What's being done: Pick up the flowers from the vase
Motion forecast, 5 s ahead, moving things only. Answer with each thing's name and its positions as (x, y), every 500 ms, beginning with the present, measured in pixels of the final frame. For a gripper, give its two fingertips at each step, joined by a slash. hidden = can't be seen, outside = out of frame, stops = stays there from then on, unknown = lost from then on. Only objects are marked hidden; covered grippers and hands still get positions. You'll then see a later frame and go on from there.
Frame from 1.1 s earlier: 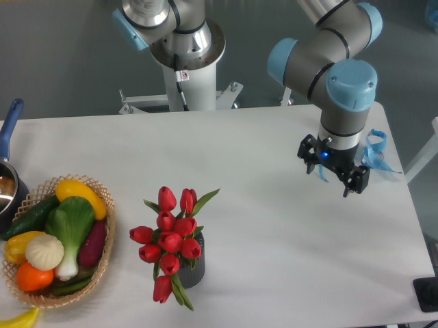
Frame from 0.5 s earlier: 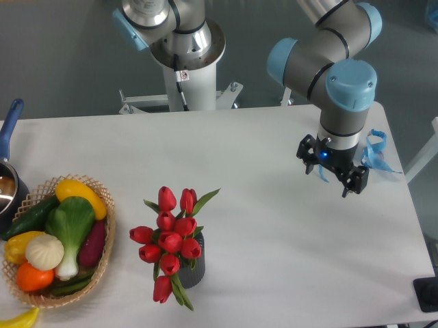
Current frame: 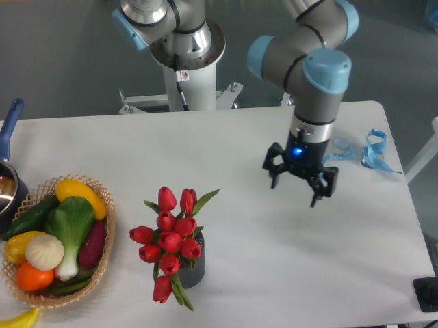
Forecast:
red tulip bouquet: (173, 243) (173, 243) (173, 243) (173, 243) (173, 243) (173, 243) (175, 239) (180, 229) (187, 218) (197, 209) (209, 203)
gripper: (313, 200)/(277, 184) (262, 211)/(224, 193) (220, 225)/(185, 197) (208, 242)/(175, 212) (200, 261)/(169, 229) (189, 264)/(161, 234) (170, 248)/(170, 248) (171, 240)/(171, 240) (173, 227)/(173, 227) (182, 226)/(182, 226) (190, 221)/(190, 221)

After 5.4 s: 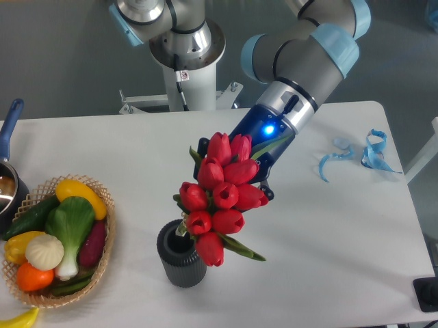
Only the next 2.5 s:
red tulip bouquet: (220, 198) (235, 193) (255, 191) (295, 185) (316, 188) (320, 194)
gripper: (195, 219)/(195, 219) (207, 214)/(207, 214) (223, 212)/(223, 212) (262, 206)/(262, 206) (295, 206)/(295, 206) (312, 207)/(312, 207)

